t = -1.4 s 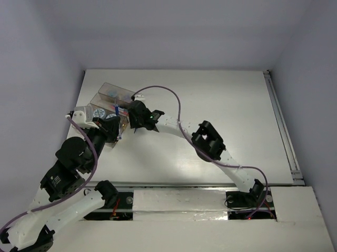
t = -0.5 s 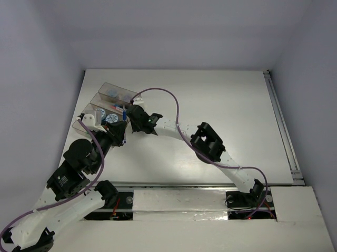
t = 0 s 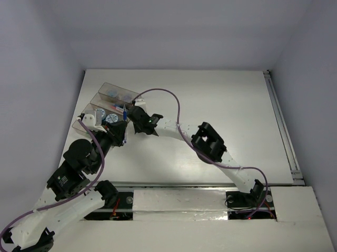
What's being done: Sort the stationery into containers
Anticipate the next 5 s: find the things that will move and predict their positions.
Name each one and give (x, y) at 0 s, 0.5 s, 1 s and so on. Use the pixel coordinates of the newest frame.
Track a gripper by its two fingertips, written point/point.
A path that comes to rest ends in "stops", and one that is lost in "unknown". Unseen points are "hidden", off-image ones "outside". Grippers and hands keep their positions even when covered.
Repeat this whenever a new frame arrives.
blue pen: (125, 124) (138, 127) (150, 129) (163, 132) (161, 128) (161, 129) (161, 128) (160, 128) (160, 127) stops
clear pen cap: (137, 131) (145, 121) (153, 110) (162, 100) (163, 104) (165, 104) (164, 106) (163, 107) (161, 108) stops
left gripper: (127, 122)/(125, 124) (140, 125)/(137, 127) (152, 127)/(150, 129) (165, 130)/(163, 132) (162, 126)/(160, 128) (163, 126)/(161, 128) (163, 126)/(161, 128) (163, 126)/(160, 128) (161, 125)/(159, 127) stops
right gripper: (135, 132)/(138, 130) (144, 119)/(146, 118) (153, 106)/(154, 107) (162, 93)/(163, 96) (163, 97)/(164, 100) (166, 97)/(166, 99) (165, 98)/(165, 100) (163, 99)/(164, 102) (162, 100)/(163, 103) stops

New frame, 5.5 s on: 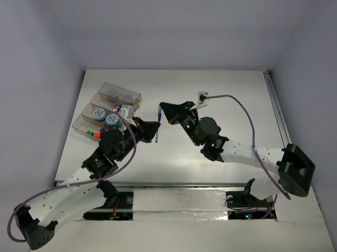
blue pen: (158, 125) (158, 125) (156, 125) (156, 126) (155, 126) (155, 124) (155, 120) (156, 117) (157, 114) hidden hidden
clear pen cap: (160, 111) (159, 111) (158, 111) (158, 112) (157, 112) (157, 109) (156, 104) (156, 102) (156, 100) hidden hidden
left gripper: (160, 123)/(158, 125) (160, 123)/(157, 125) (158, 123)/(156, 125) (158, 124)/(156, 126) (157, 124)/(155, 126) (157, 122)/(155, 124) (156, 118)/(154, 120) (158, 116)/(155, 118) (150, 112)/(147, 114) (129, 110)/(127, 112) (113, 108)/(111, 109)
right gripper: (160, 103)/(161, 106) (160, 103)/(161, 106) (159, 104)/(160, 107) (158, 104)/(159, 107) (157, 105)/(158, 107) (155, 109)/(157, 113) (151, 113)/(158, 123) (165, 104)/(169, 111) (187, 102)/(188, 105) (192, 117)/(194, 120) (197, 129)/(198, 131)

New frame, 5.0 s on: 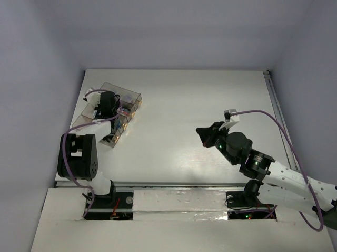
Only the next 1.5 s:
left gripper: (113, 108)/(111, 110) (111, 99)/(116, 102) (108, 91)/(120, 94) (108, 82)/(127, 83)
right gripper: (196, 129)/(198, 131) (198, 127)/(201, 134) (200, 126)/(205, 136) (201, 123)/(207, 140)

